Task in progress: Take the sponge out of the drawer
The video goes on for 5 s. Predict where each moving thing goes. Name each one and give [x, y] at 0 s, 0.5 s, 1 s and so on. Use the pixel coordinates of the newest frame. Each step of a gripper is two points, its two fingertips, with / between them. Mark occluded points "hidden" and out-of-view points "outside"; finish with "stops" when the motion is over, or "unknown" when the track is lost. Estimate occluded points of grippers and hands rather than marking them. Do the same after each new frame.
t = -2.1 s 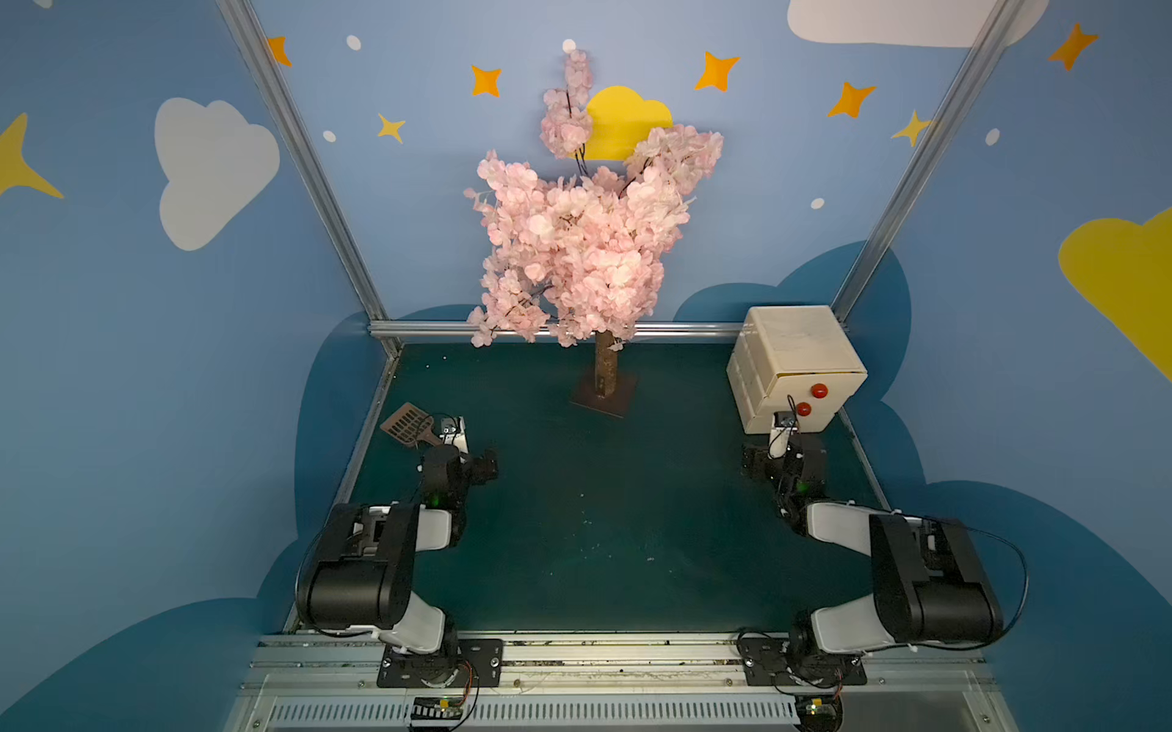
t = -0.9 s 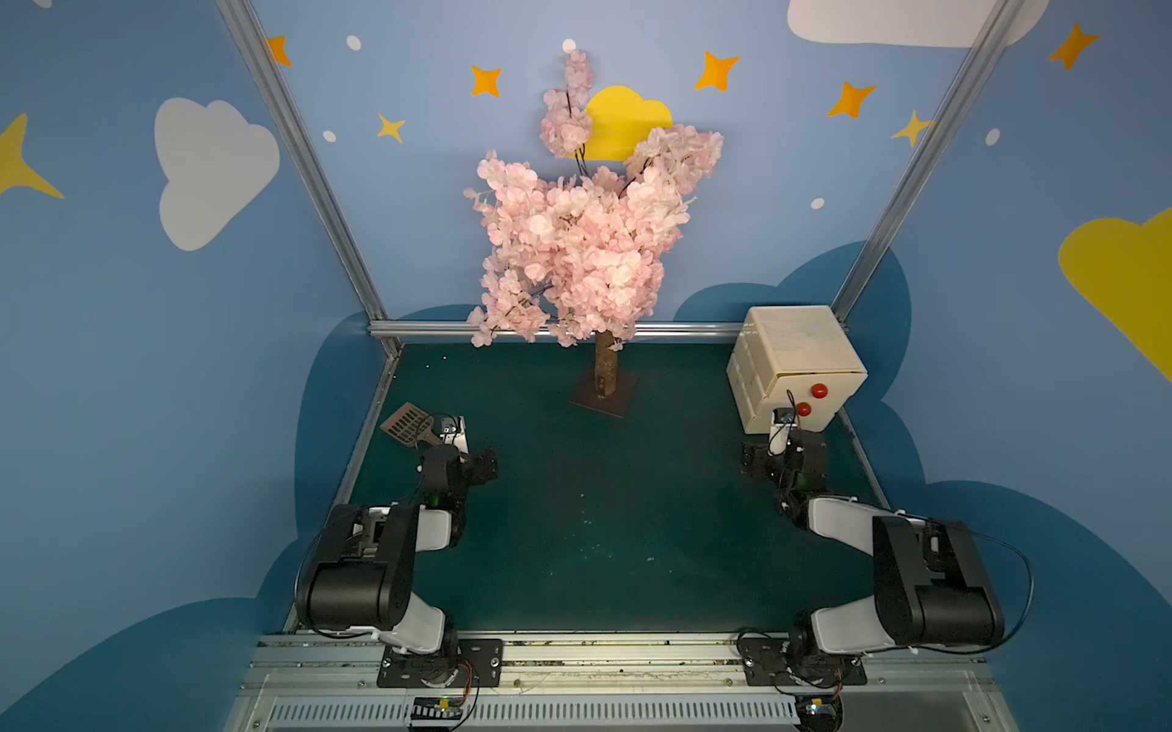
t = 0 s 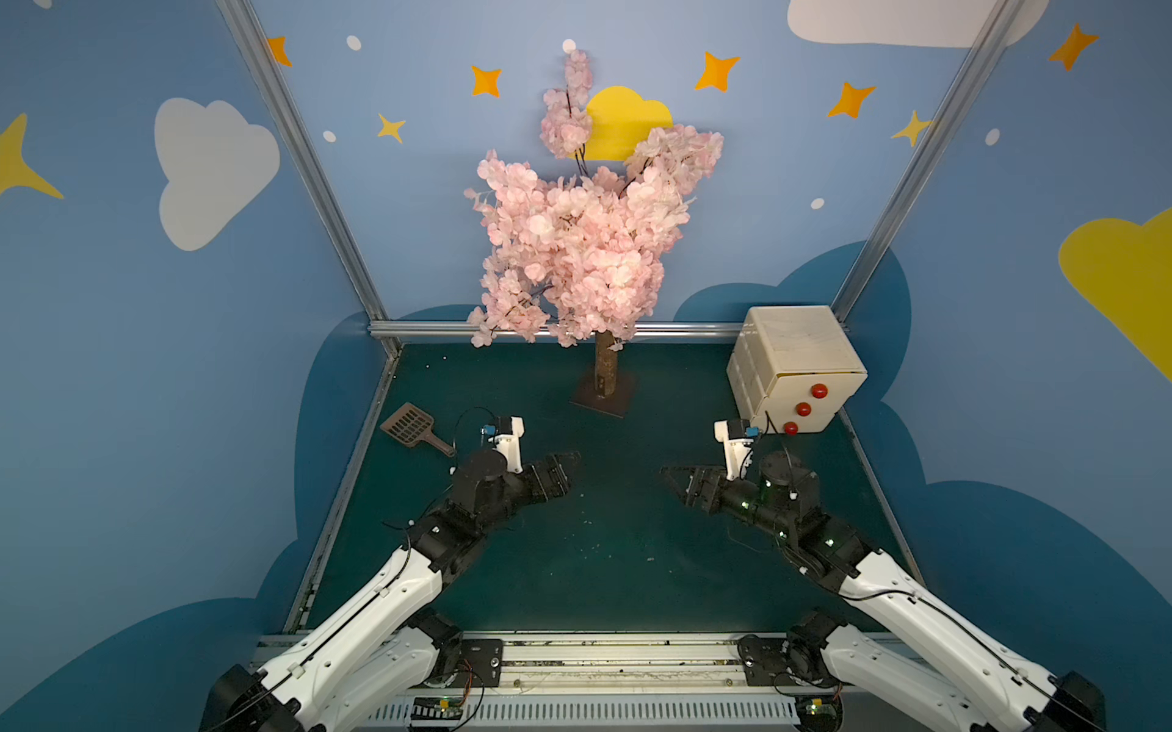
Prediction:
cream drawer cabinet with red knobs: [793, 368] [793, 368] [793, 368] [793, 368] [755, 369] [714, 366] [714, 366] [703, 375] [686, 391] [675, 405] [675, 407]
cream drawer with red knob: [802, 351] [802, 351] [802, 351] [802, 351] [762, 351] [716, 351] [716, 351] [704, 361] [686, 376] [675, 386] [676, 388]
left gripper: [575, 481]/[579, 452] [586, 479]/[592, 445] [599, 459]/[599, 432] [606, 454]/[606, 428] [617, 450]/[617, 424] [628, 447]/[626, 423] [628, 447]/[626, 423] [630, 445]/[628, 422] [633, 436]/[628, 417] [636, 407]/[624, 401] [655, 411]/[632, 403]
right gripper: [668, 492]/[663, 468] [716, 439]/[723, 410] [831, 368]/[846, 346] [848, 362]/[848, 340] [788, 357]/[802, 352] [779, 354]/[778, 333] [764, 330]/[775, 318] [732, 336]/[755, 332] [715, 362]/[739, 356] [711, 382]/[730, 378] [713, 366]/[730, 362]

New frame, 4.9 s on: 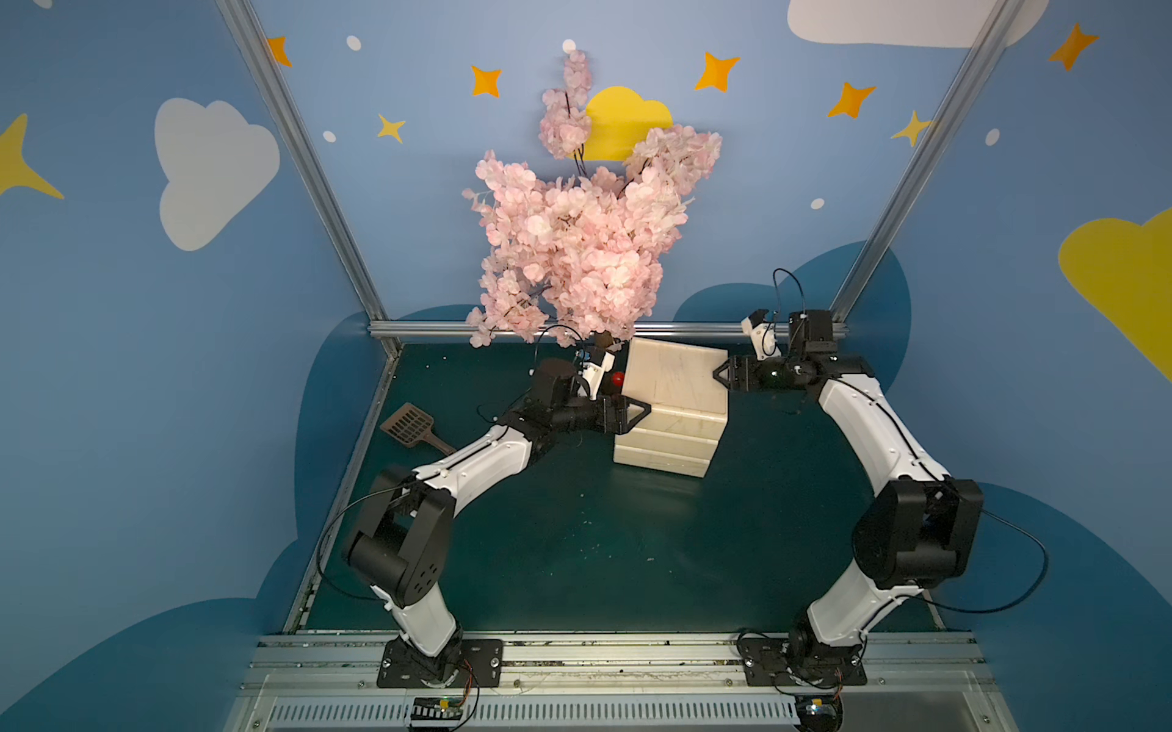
cream drawer cabinet with red knobs: [672, 406] [685, 408] [696, 428] [694, 437] [694, 437] [694, 437] [683, 441] [670, 436] stops
cream drawer with red knob: [674, 388] [687, 390] [698, 412] [694, 421] [694, 421] [694, 421] [685, 426] [672, 421] stops
left gripper: [652, 408]/[630, 401] [668, 423]/[639, 412] [681, 452]/[652, 426] [657, 415]/[628, 395] [651, 402]/[630, 385] [659, 399]/[634, 381] [659, 430]/[630, 406] [657, 467]/[626, 434] [644, 412]/[617, 388] [638, 393]/[614, 376] [637, 386]/[613, 374]
right gripper: [712, 373]/[729, 368] [716, 337]/[736, 340] [696, 355]/[716, 357] [721, 357]/[736, 351] [757, 415]/[764, 402] [734, 417]/[751, 434] [716, 392]/[736, 408] [676, 359]/[696, 371] [738, 424]/[754, 408] [738, 434]/[752, 414] [719, 421]/[736, 432]

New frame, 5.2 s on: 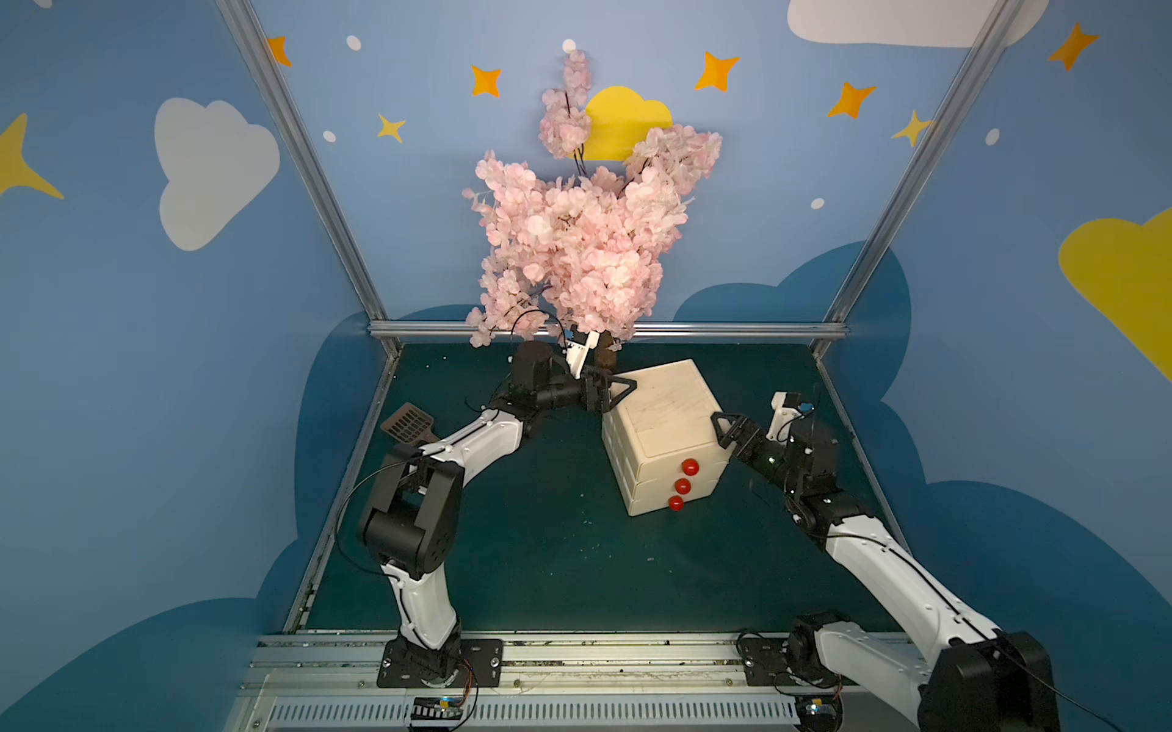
cream drawer cabinet with red knobs: [667, 436] [657, 433] [638, 426] [637, 425] [632, 426] [617, 422] [605, 419] stops
cream drawer with red knob: [668, 421] [660, 418] [642, 407] [639, 406] [635, 407] [620, 405] stops
left gripper: [637, 384]/[613, 373] [632, 409]/[606, 400] [622, 426]/[595, 418] [613, 415]/[590, 410] [608, 410]/[586, 406] [598, 405]/[572, 404] [582, 397]/[558, 400] [585, 389]/[555, 382] [610, 402]/[575, 386] [621, 409]/[588, 390] [624, 411]/[591, 392]
right gripper: [712, 415]/[731, 439] [691, 387]/[709, 412] [658, 346]/[677, 369] [690, 361]/[705, 385] [680, 397]/[700, 411] [640, 413]/[668, 421] [644, 409]/[664, 421] [679, 407]/[691, 405] [665, 409]/[679, 398] [657, 405]/[664, 398] [661, 403]/[665, 397]

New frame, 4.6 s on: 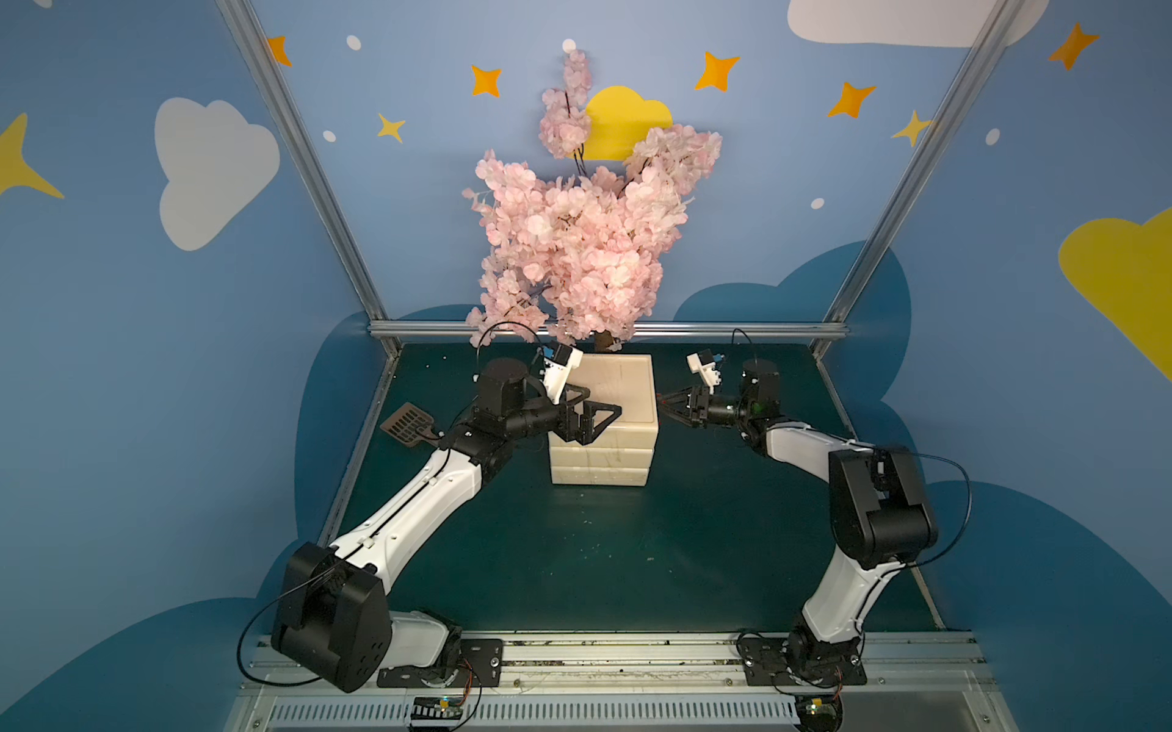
cream drawer with red knob: [606, 403] [613, 403] [674, 403] [670, 404] [670, 404] [674, 403] [674, 398] stops
right gripper: [657, 403]/[661, 397] [663, 403]/[667, 397] [716, 401]/[720, 395] [731, 384]/[742, 395] [678, 392]/[700, 406] [668, 395]/[690, 404] [665, 390]/[686, 400] [663, 387]/[683, 396] [673, 393]/[691, 400] stops

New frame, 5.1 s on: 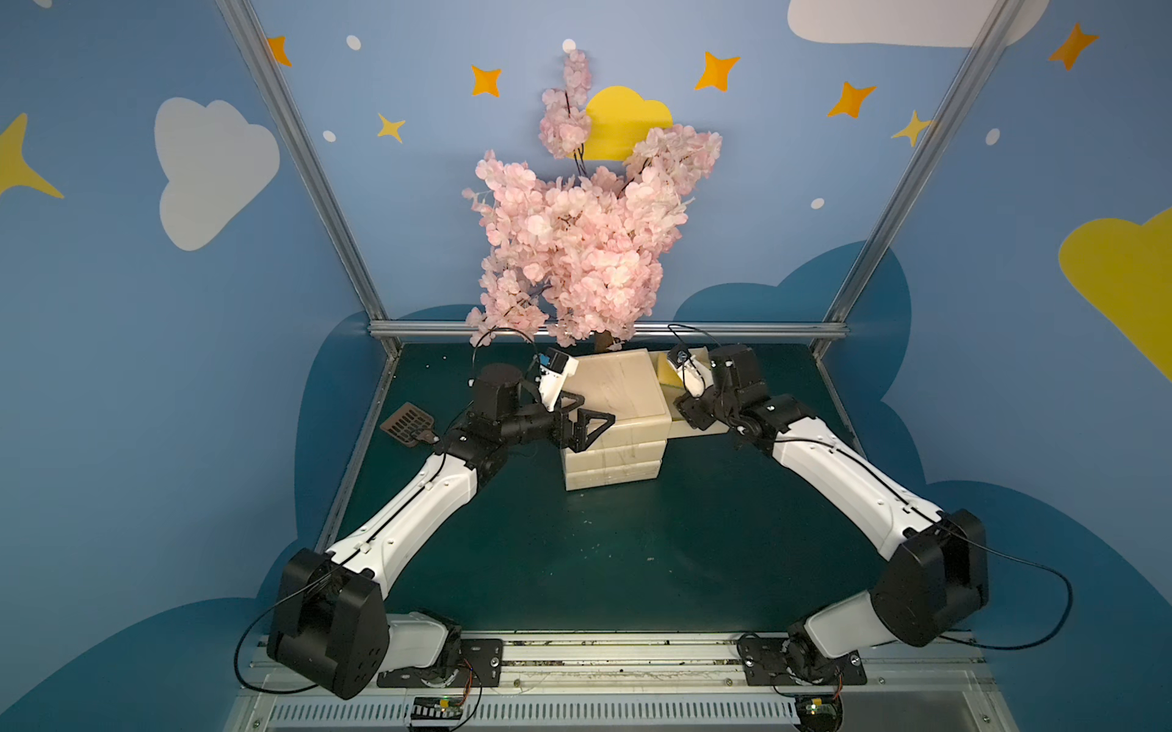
cream drawer cabinet with red knobs: [612, 419] [612, 419] [612, 419] [612, 419] [612, 419] [612, 419] [610, 417] [590, 410] stops
yellow sponge: [681, 371] [679, 371] [678, 371] [676, 370] [678, 368] [685, 371] [700, 366] [694, 371] [647, 403] [636, 404] [630, 404]
left gripper: [615, 417]/[584, 397] [615, 417]/[584, 397] [615, 417]/[584, 397] [615, 417]/[584, 397] [608, 417]/[573, 401] [595, 440]/[567, 427] [588, 448]/[562, 436] [568, 432]/[542, 425] [599, 403]/[569, 399] [607, 403]/[581, 407] [608, 404]/[594, 409]
right gripper: [676, 399]/[694, 406] [667, 393]/[685, 401] [667, 388]/[685, 395] [672, 384]/[681, 390] [676, 382]/[683, 388] [682, 385]/[689, 391] [698, 382]/[705, 388] [696, 388]/[703, 393] [654, 414]/[659, 421] [645, 415]/[650, 422] [639, 415]/[644, 423]

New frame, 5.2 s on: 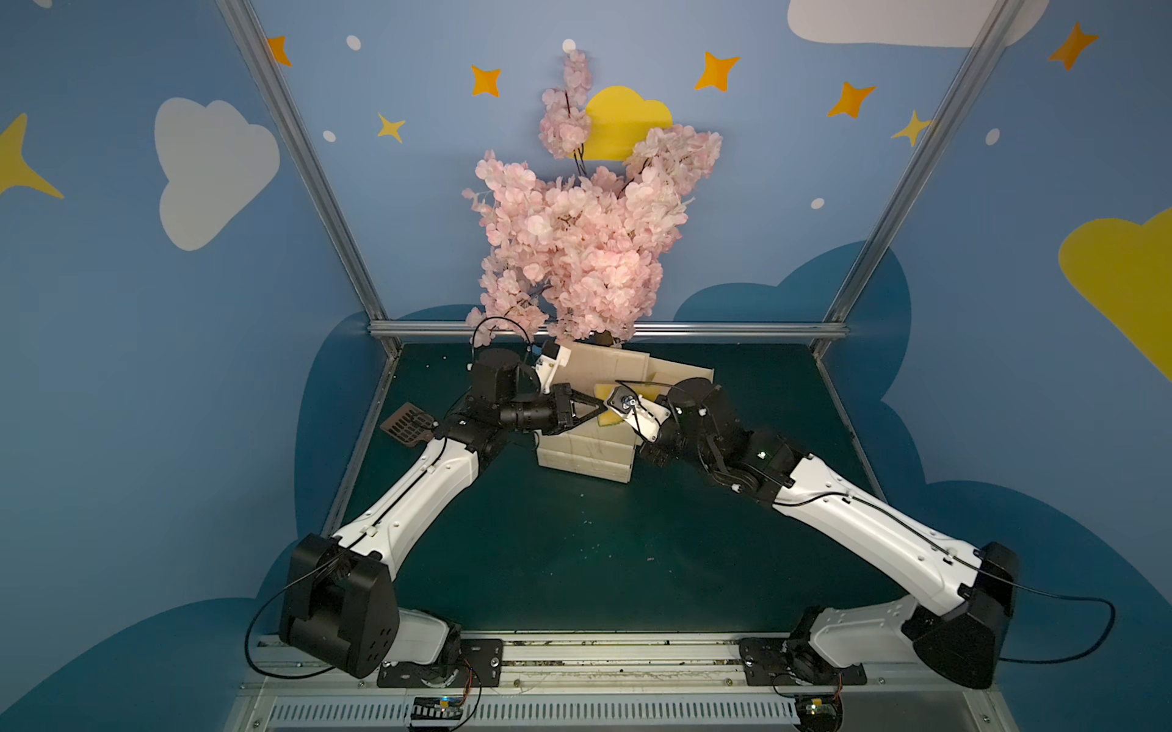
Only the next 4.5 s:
yellow sponge: [628, 404] [621, 442] [634, 508] [663, 519] [672, 522] [681, 525] stops
left gripper: [606, 404]/[599, 408] [601, 446]/[595, 448] [619, 505]/[614, 508] [649, 512]/[641, 518] [664, 506]/[651, 519] [679, 500]/[661, 520] [604, 401]/[573, 414] [603, 410]/[571, 425] [599, 406]/[568, 425] [604, 397]/[575, 410]
right gripper: [637, 415]/[643, 423] [672, 390]/[705, 382] [698, 395]/[741, 382] [708, 391]/[743, 375] [725, 386]/[742, 361] [742, 381]/[742, 348] [692, 353]/[707, 368] [690, 388]/[707, 399] [672, 399]/[696, 408] [661, 408]/[685, 415]

